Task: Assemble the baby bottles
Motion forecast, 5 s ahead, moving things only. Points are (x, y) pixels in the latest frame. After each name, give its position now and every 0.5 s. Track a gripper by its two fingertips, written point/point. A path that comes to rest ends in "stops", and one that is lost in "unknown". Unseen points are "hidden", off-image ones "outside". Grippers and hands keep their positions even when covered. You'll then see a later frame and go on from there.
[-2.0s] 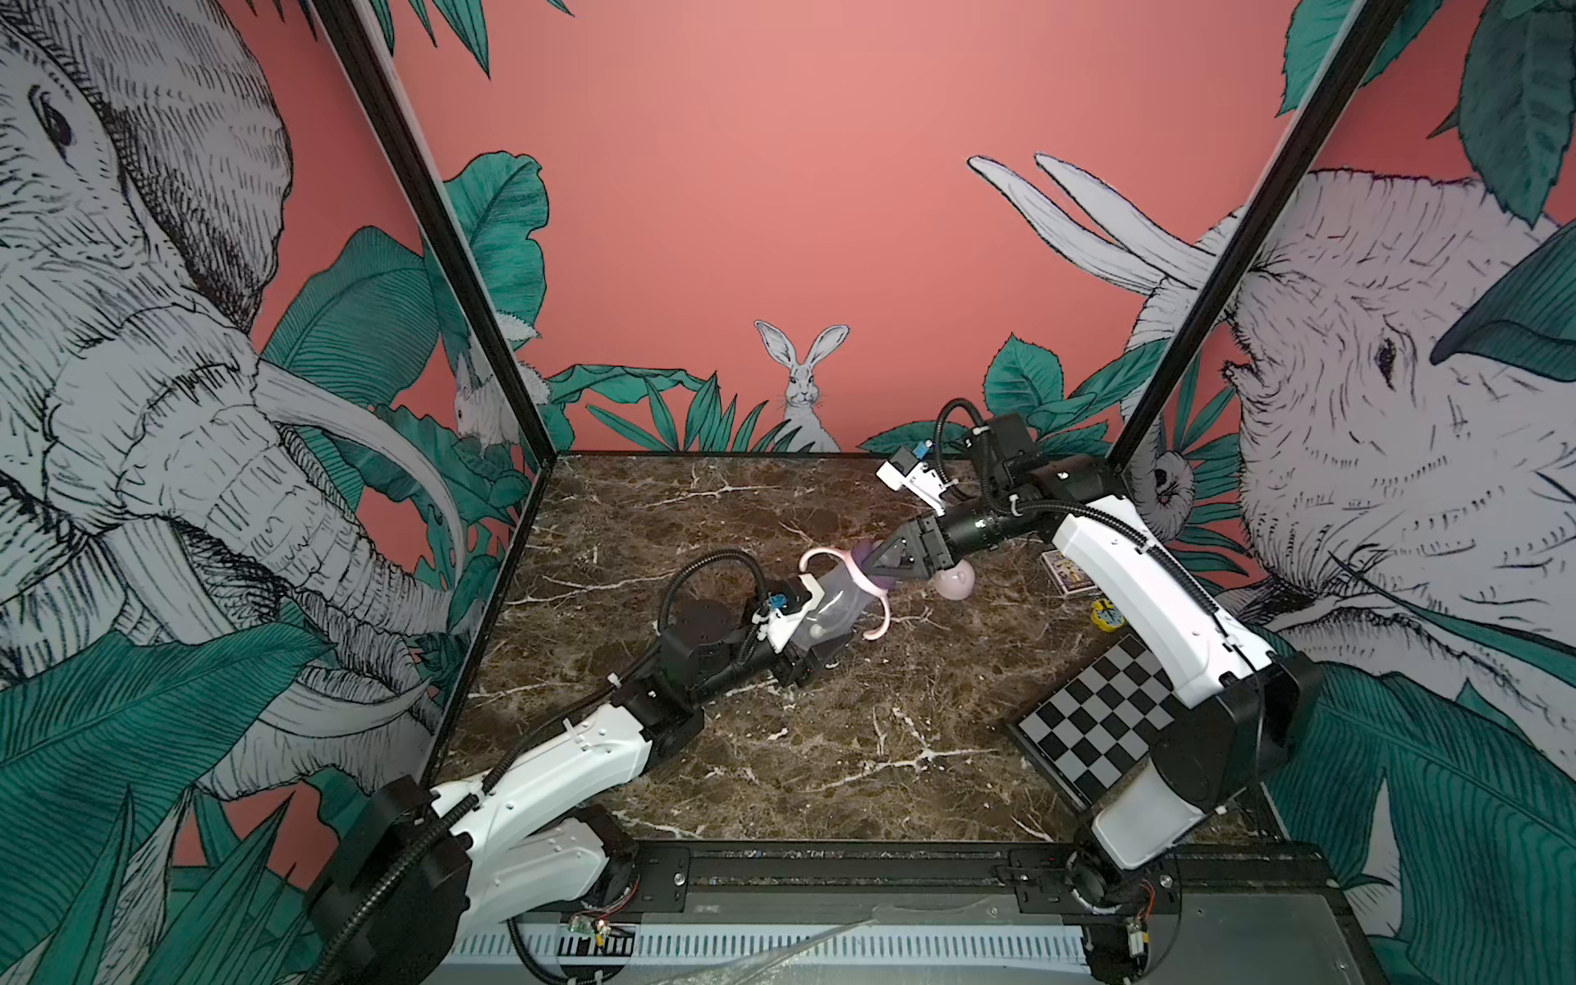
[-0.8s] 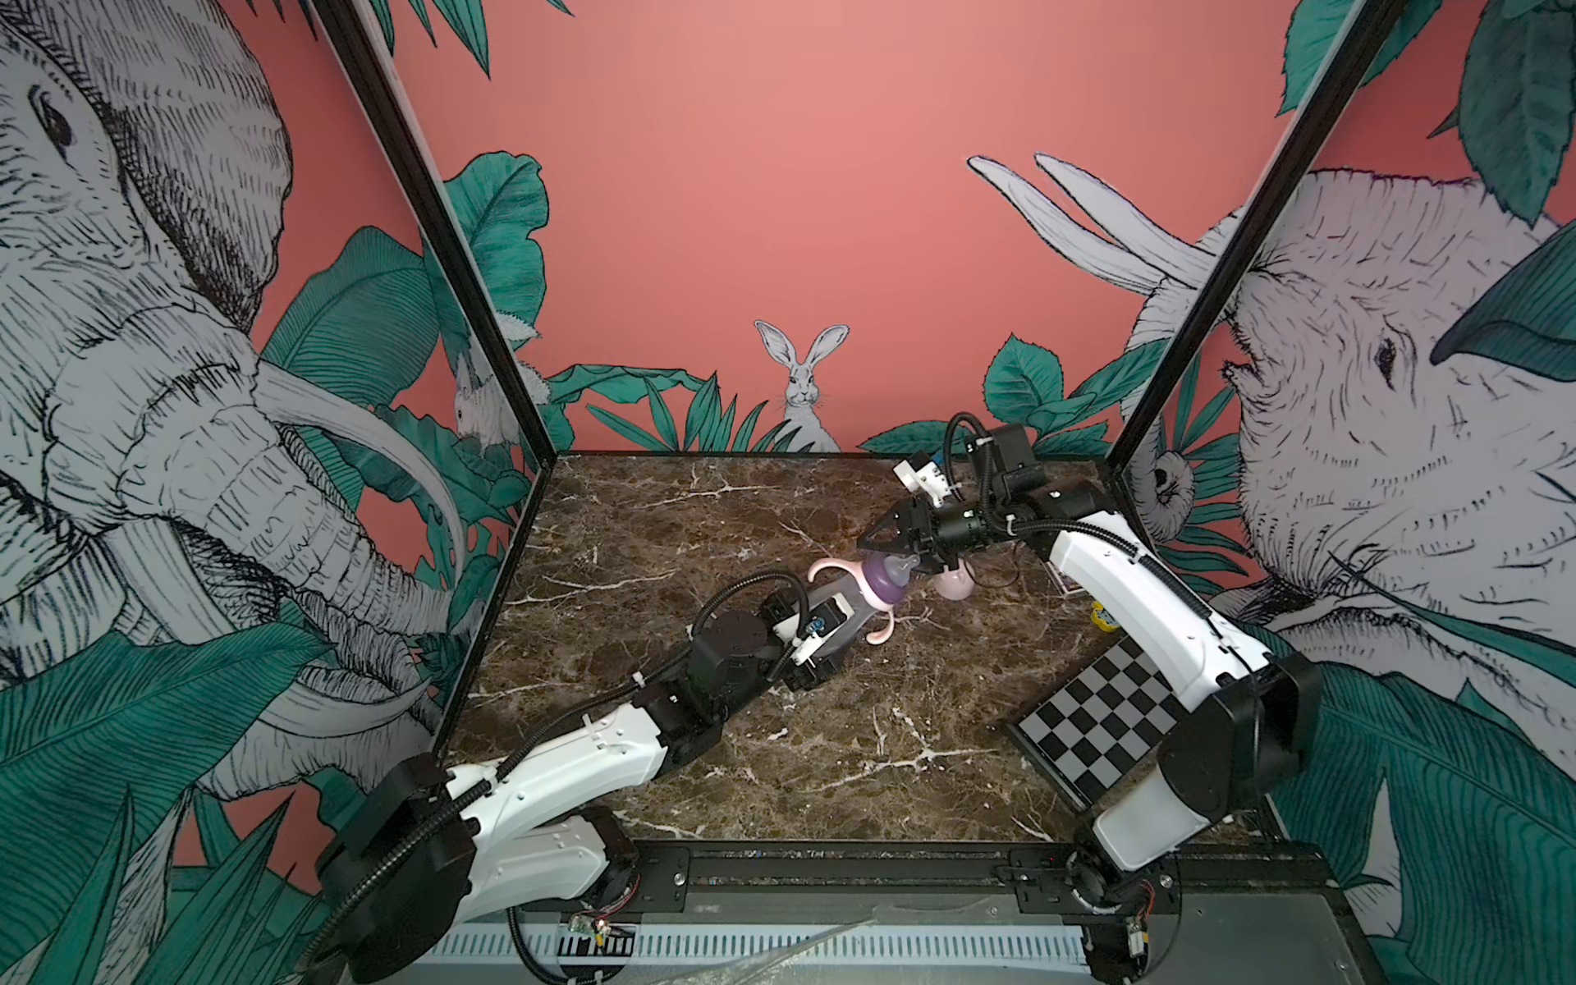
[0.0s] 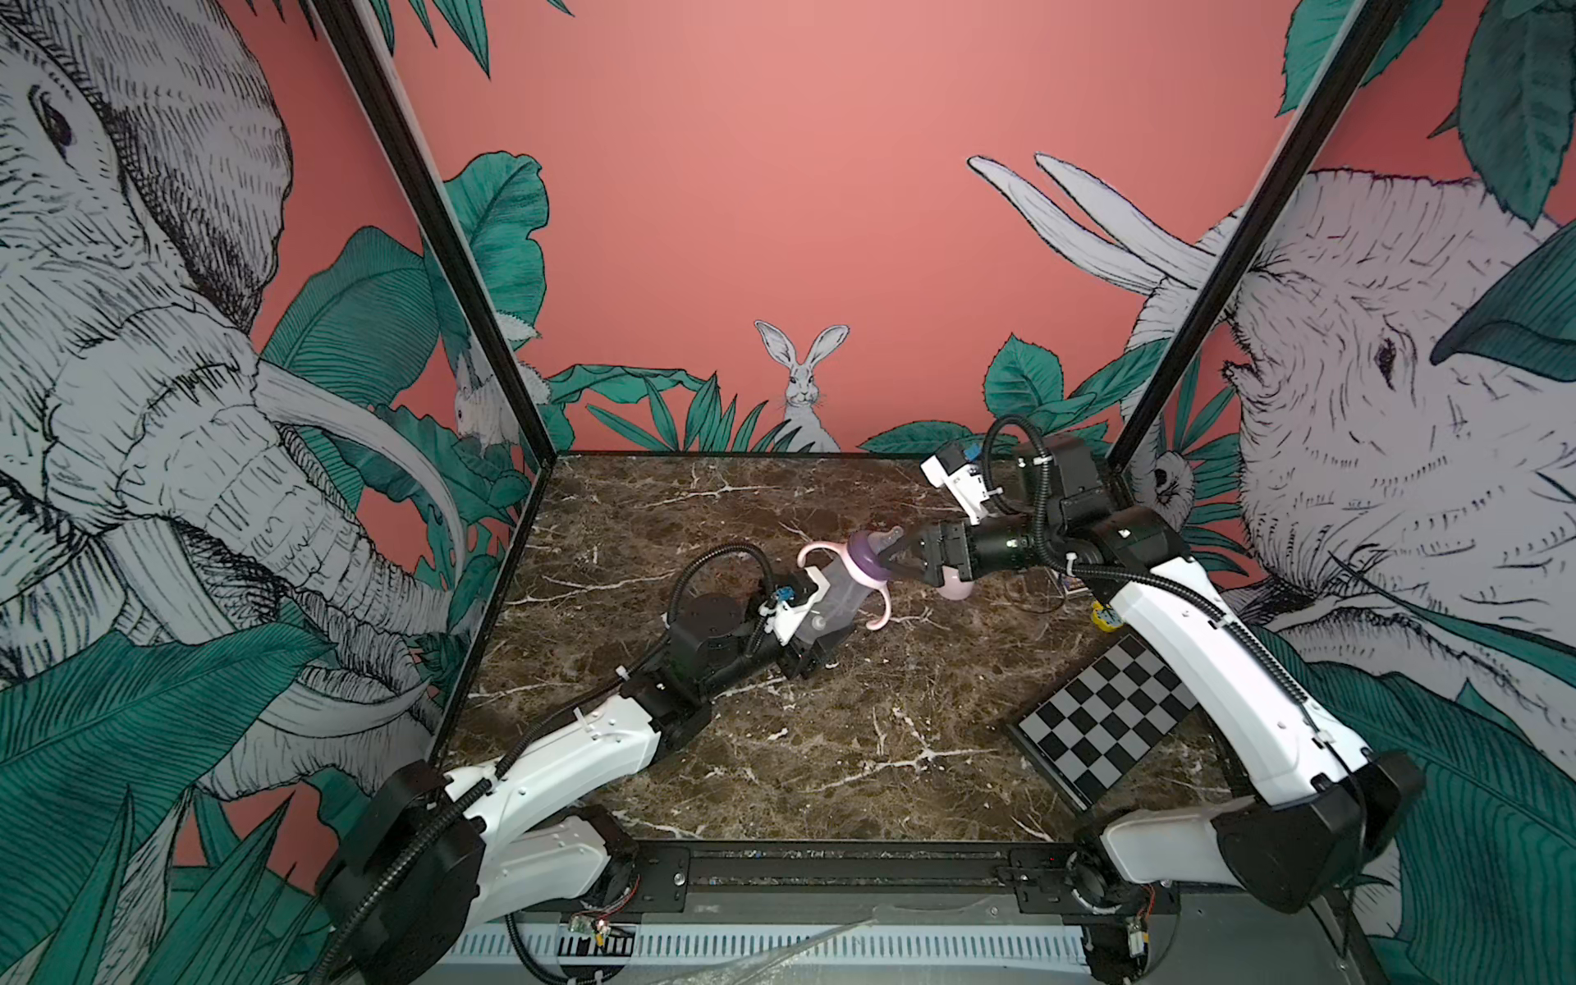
clear baby bottle with pink handles: (840, 593) (842, 596) (842, 596) (844, 596) (861, 596) (862, 614) stops
purple collar with nipple: (869, 554) (874, 554) (872, 552) (874, 549) (884, 557) (871, 580) (867, 596) stops
robot's left gripper: (821, 582)/(854, 625) (828, 585)/(860, 628) (828, 585)/(860, 627) (830, 583)/(863, 625) (815, 588)/(858, 634) (783, 593)/(831, 637) (774, 600)/(823, 643) (779, 607)/(826, 650) (792, 602)/(836, 646) stops
robot's right gripper: (880, 558)/(909, 552) (861, 561)/(887, 550) (851, 557)/(869, 550) (852, 554)/(872, 548) (862, 560)/(891, 552) (848, 580)/(880, 565) (841, 598)/(873, 581) (840, 594)/(884, 570) (872, 542)/(922, 523) (935, 535)/(991, 529) (930, 571)/(982, 569)

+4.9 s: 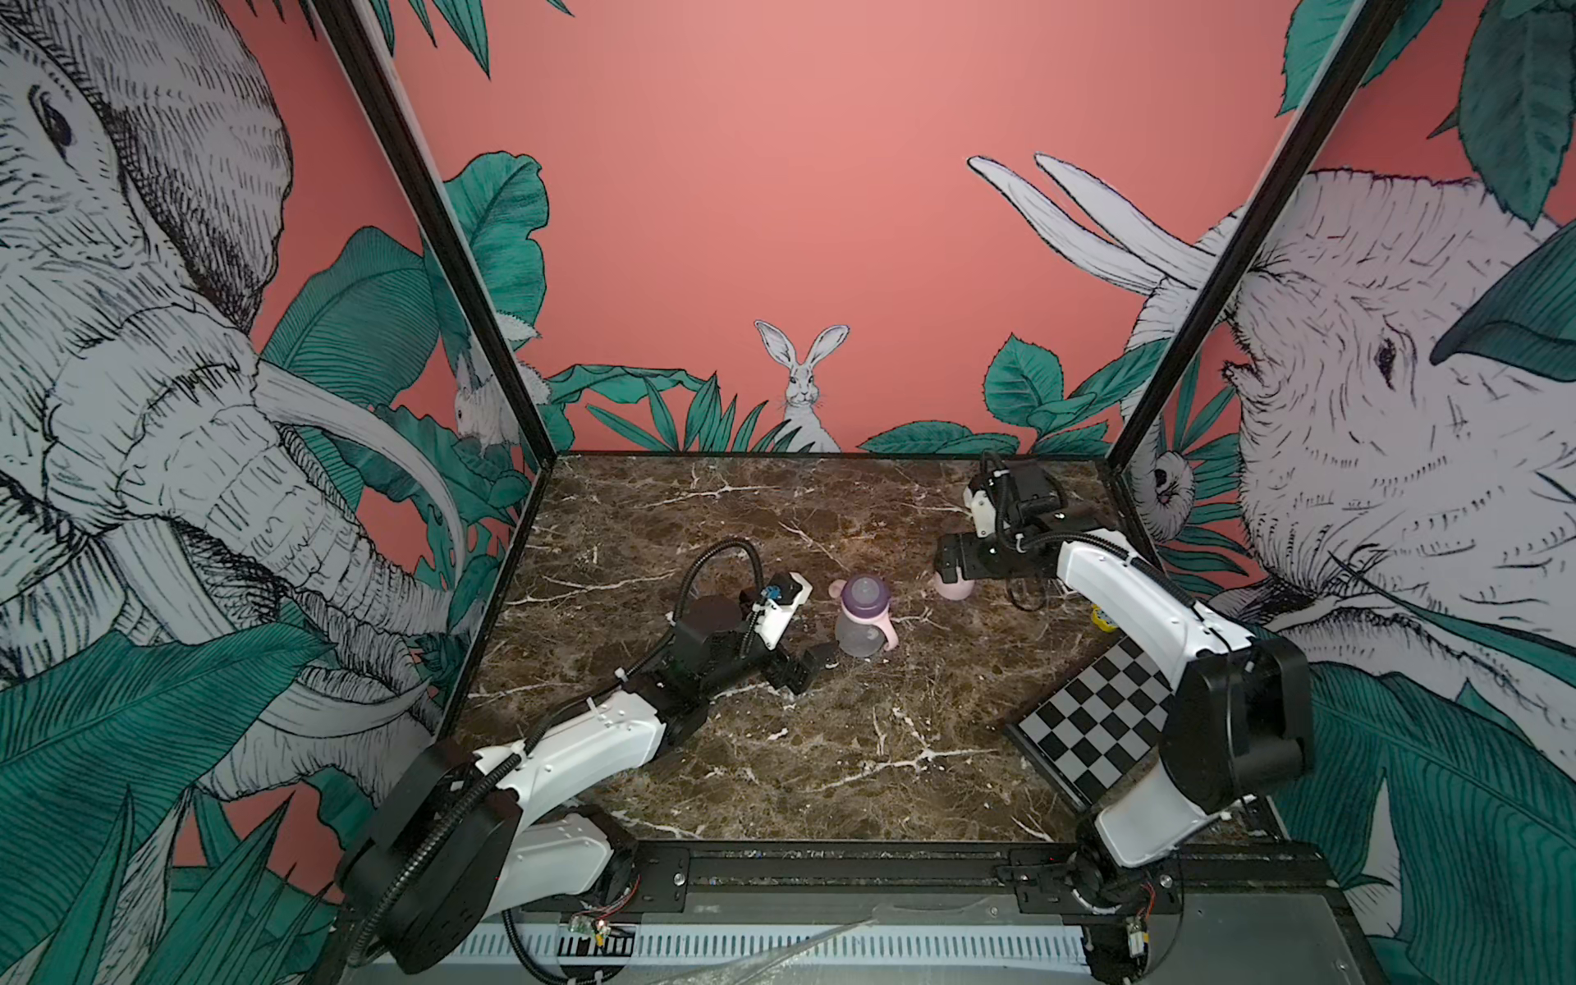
pink dome cap: (953, 579) (953, 579) (953, 579) (953, 579) (958, 579) hidden hidden hidden hidden (862, 584) (862, 584)
robot's right gripper: (935, 563)/(989, 562) (929, 580)/(979, 578) (929, 574)/(973, 572) (932, 579)/(969, 577) (939, 582)/(970, 580) (923, 563)/(954, 557) (881, 553)/(912, 536) (851, 585)/(880, 564) stops

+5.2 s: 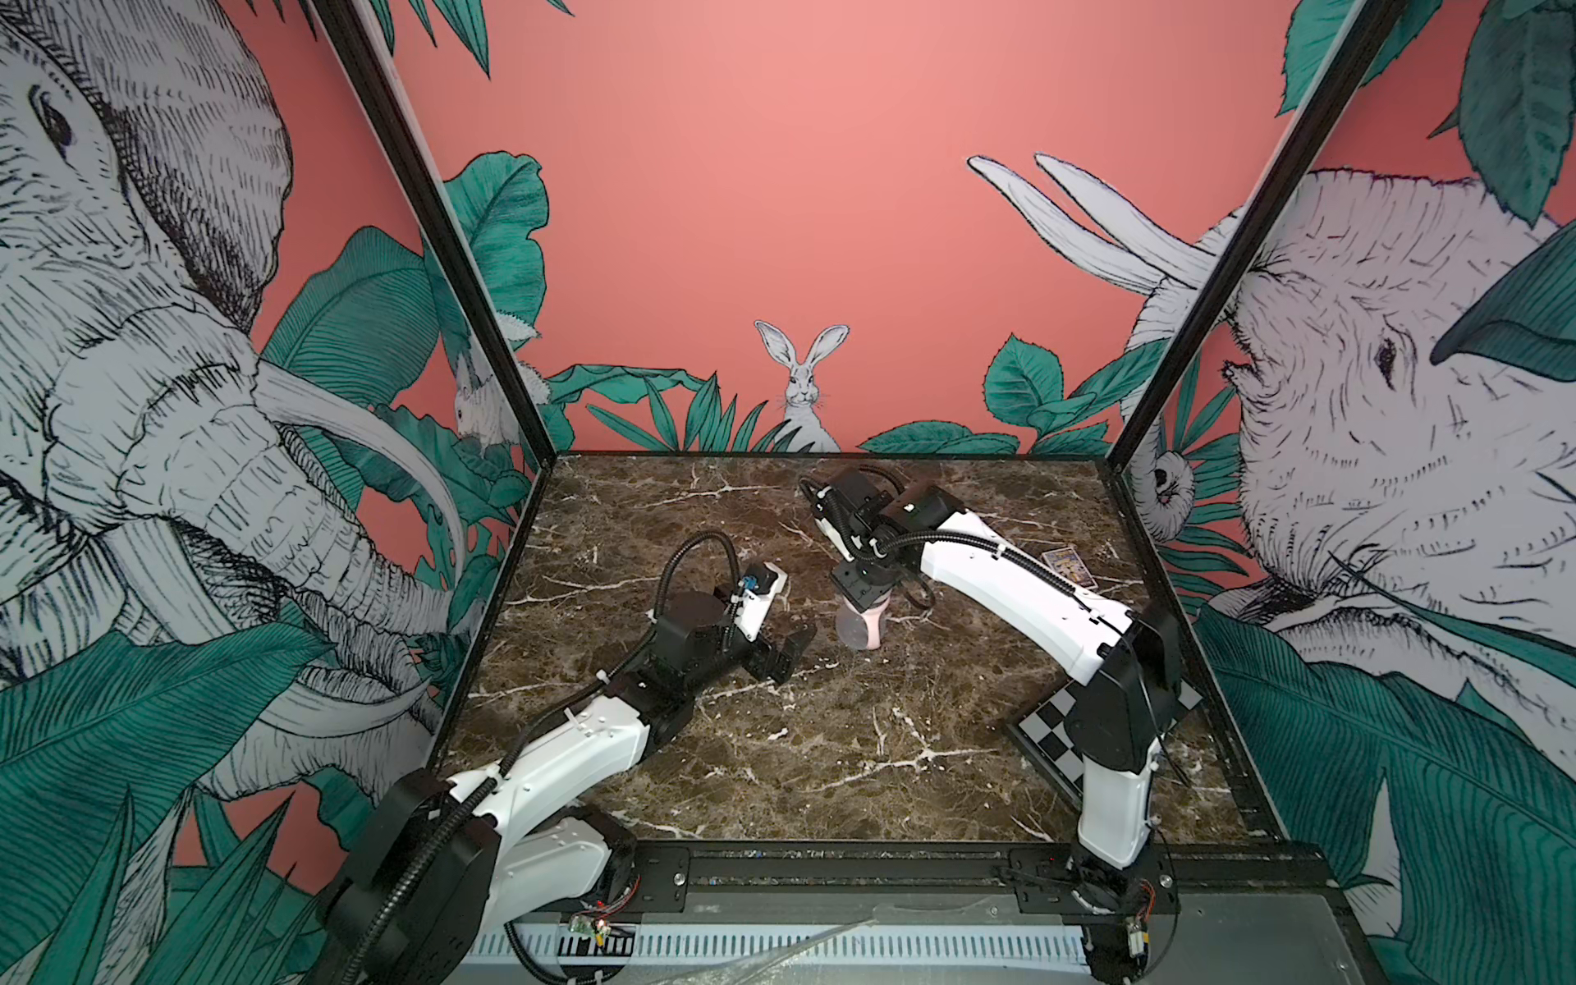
robot's left gripper: (768, 593)/(815, 629) (768, 593)/(814, 630) (768, 593)/(814, 630) (768, 594)/(814, 630) (768, 594)/(814, 631) (768, 596)/(814, 633) (767, 596)/(813, 633) (741, 561)/(792, 594) (667, 539)/(725, 554) (624, 581)/(680, 588) (619, 593)/(674, 597)
robot's right gripper: (850, 591)/(881, 568) (845, 593)/(876, 569) (850, 597)/(883, 572) (846, 596)/(879, 574) (846, 595)/(879, 575) (844, 593)/(879, 573) (831, 583)/(874, 559) (871, 541)/(925, 516) (956, 549)/(1015, 538) (1008, 578)/(1067, 578) (1014, 599)/(1070, 601)

